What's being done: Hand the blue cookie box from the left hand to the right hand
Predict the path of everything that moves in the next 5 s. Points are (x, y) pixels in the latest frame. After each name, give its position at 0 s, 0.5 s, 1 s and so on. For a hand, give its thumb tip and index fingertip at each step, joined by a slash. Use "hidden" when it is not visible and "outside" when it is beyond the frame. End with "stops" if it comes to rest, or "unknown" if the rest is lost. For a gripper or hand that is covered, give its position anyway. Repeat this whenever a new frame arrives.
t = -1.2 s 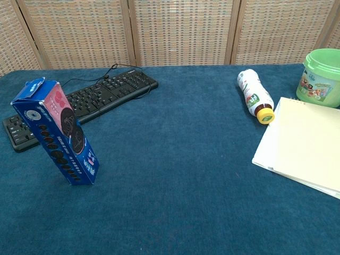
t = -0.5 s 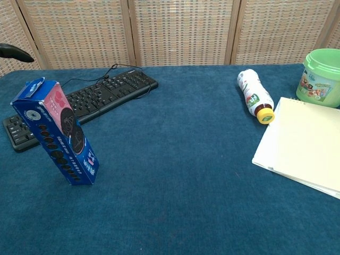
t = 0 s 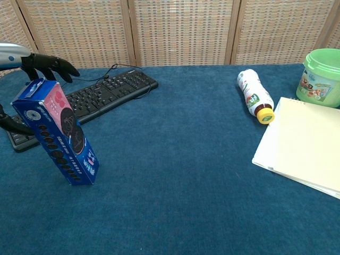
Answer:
blue cookie box: (58, 134) (55, 136) (73, 105) (139, 39) (207, 30) (231, 30) (238, 38) (240, 45) (239, 47) (238, 47) (250, 46)
left robot hand: (36, 133)/(79, 75) (45, 132)/(61, 104) (56, 92)/(65, 72) (106, 29)/(104, 41) (173, 25)/(168, 39) (196, 26)/(189, 41) (203, 35)/(196, 49) (205, 41)/(198, 54) (203, 41)/(197, 56) (197, 38)/(192, 55) (173, 19)/(171, 42)
right robot hand: outside outside outside outside outside (304, 63)/(324, 0) (284, 70)/(286, 0) (259, 79)/(231, 11) (246, 77)/(218, 25) (242, 69)/(229, 33) (253, 69)/(241, 33)

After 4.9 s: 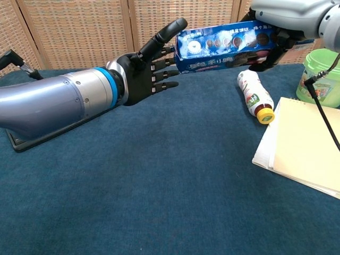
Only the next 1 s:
blue cookie box: (245, 45) (267, 48) (259, 58)
left robot hand: (186, 22)/(183, 48) (122, 9)/(122, 18) outside
right robot hand: (249, 68)/(237, 32) (268, 71)/(257, 36) (262, 80)/(248, 46)

